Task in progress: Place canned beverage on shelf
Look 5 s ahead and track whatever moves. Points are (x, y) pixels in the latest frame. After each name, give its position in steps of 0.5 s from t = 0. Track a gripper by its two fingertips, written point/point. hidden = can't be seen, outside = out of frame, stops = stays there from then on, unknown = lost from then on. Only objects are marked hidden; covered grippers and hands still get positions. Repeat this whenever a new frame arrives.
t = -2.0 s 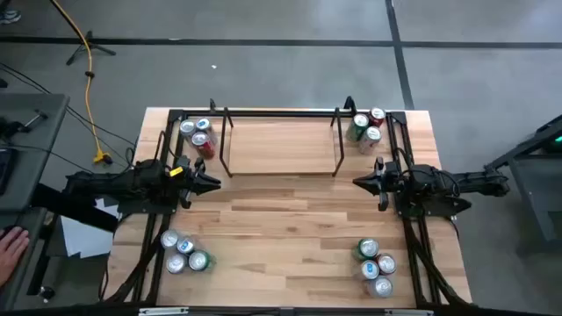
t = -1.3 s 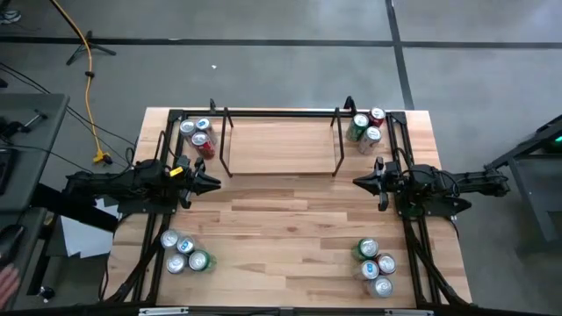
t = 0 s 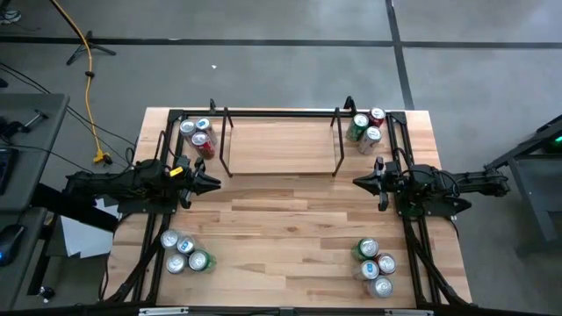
robot's left gripper: (221, 184)/(221, 184) (221, 184)/(221, 184) (221, 184)/(221, 184) (221, 184)/(221, 184) (221, 184)/(221, 184) (221, 184)/(221, 184) (221, 184)/(221, 184) (221, 184)/(221, 184) (221, 176)/(221, 176) (206, 137)/(208, 143) (192, 103)/(207, 106)

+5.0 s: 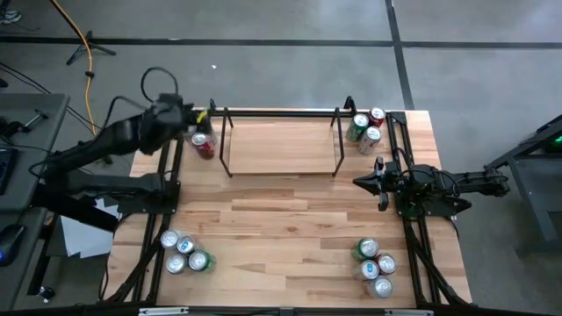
red soda can: (203, 146) (203, 146) (203, 146) (203, 146) (203, 146) (205, 147) (204, 147) (201, 145) (209, 128) (234, 137) (246, 152)
robot's left gripper: (192, 103)/(207, 106) (181, 125)/(197, 125) (186, 139)/(202, 139) (190, 142)/(205, 140) (191, 138)/(206, 136) (193, 142)/(208, 140) (195, 141)/(204, 140) (188, 138)/(197, 139) (184, 119)/(192, 122) (239, 127)/(240, 137) (247, 142)/(246, 152)

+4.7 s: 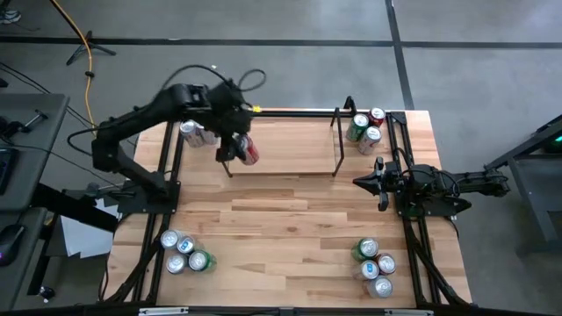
robot's left gripper: (245, 138)/(244, 149) (247, 148)/(246, 158) (247, 147)/(246, 158) (250, 141)/(248, 157) (263, 131)/(263, 146) (262, 151)/(262, 152) (257, 154)/(257, 154) (255, 149)/(255, 149) (259, 136)/(259, 136) (257, 115)/(257, 115) (230, 116)/(230, 116)
robot's right gripper: (353, 181)/(353, 181) (353, 181)/(353, 181) (353, 181)/(353, 181) (353, 181)/(353, 181) (353, 181)/(353, 181) (353, 181)/(353, 181) (353, 181)/(353, 181) (353, 181)/(353, 181) (353, 181)/(353, 181) (353, 181)/(353, 181) (375, 144)/(375, 144)

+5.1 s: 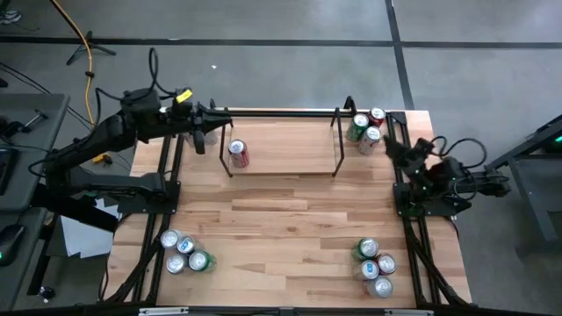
red soda can: (374, 121) (374, 121) (374, 121) (374, 121) (374, 121) (374, 116) (374, 109) (360, 105) (325, 115) (303, 153) (295, 165)
robot's left gripper: (228, 115)/(228, 115) (229, 112)/(229, 112) (228, 113)/(228, 113) (219, 110)/(219, 110) (218, 110)/(218, 110) (218, 110)/(218, 110) (218, 110)/(218, 110) (220, 110)/(220, 110) (248, 109)/(251, 123) (282, 137)/(281, 156) (288, 158)/(285, 176)
robot's right gripper: (385, 135)/(385, 135) (367, 122)/(372, 120) (369, 101)/(388, 107) (373, 105)/(390, 114) (372, 109)/(388, 119) (370, 110)/(386, 119) (370, 111)/(385, 117) (365, 83)/(380, 85) (323, 119)/(330, 108) (307, 162)/(308, 145) (301, 173)/(300, 154)

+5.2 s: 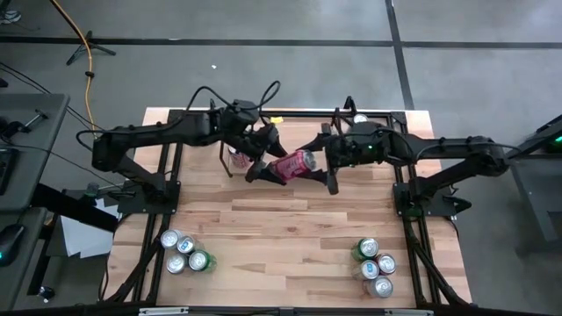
red soda can: (292, 165) (289, 166) (273, 140) (278, 133) (281, 133) (286, 133) (294, 128) (269, 122) (254, 128) (255, 135) (258, 138)
robot's left gripper: (290, 162)/(285, 180) (289, 167)/(286, 177) (269, 133)/(270, 144) (275, 127)/(281, 138) (280, 128)/(286, 139) (281, 128)/(286, 140) (255, 109)/(266, 133) (199, 80)/(211, 100) (203, 83)/(214, 104) stops
robot's right gripper: (297, 173)/(295, 153) (293, 174)/(290, 153) (300, 154)/(304, 129) (293, 142)/(299, 120) (287, 142)/(290, 120) (281, 140)/(283, 123) (291, 133)/(295, 115) (261, 124)/(267, 108) (246, 130)/(252, 117) (248, 137)/(253, 124) (249, 141)/(254, 124)

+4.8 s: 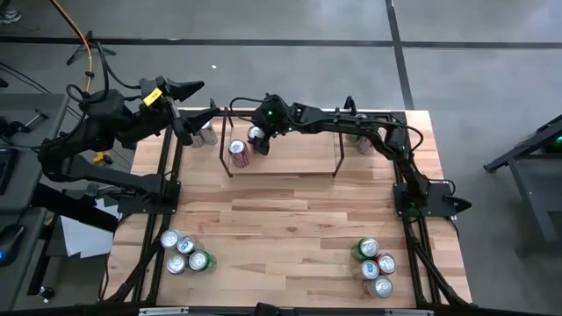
robot's left gripper: (204, 83)/(215, 104) (204, 83)/(215, 104) (204, 83)/(215, 104) (199, 81)/(210, 103) (194, 79)/(205, 100) stops
robot's right gripper: (248, 141)/(254, 125) (250, 132)/(256, 115) (253, 136)/(260, 121) (261, 146)/(269, 129) (262, 139)/(278, 128) (251, 132)/(268, 124) (250, 134)/(267, 127) (251, 136)/(265, 127) (253, 133)/(262, 121) (255, 142)/(255, 128) (258, 145)/(257, 128)

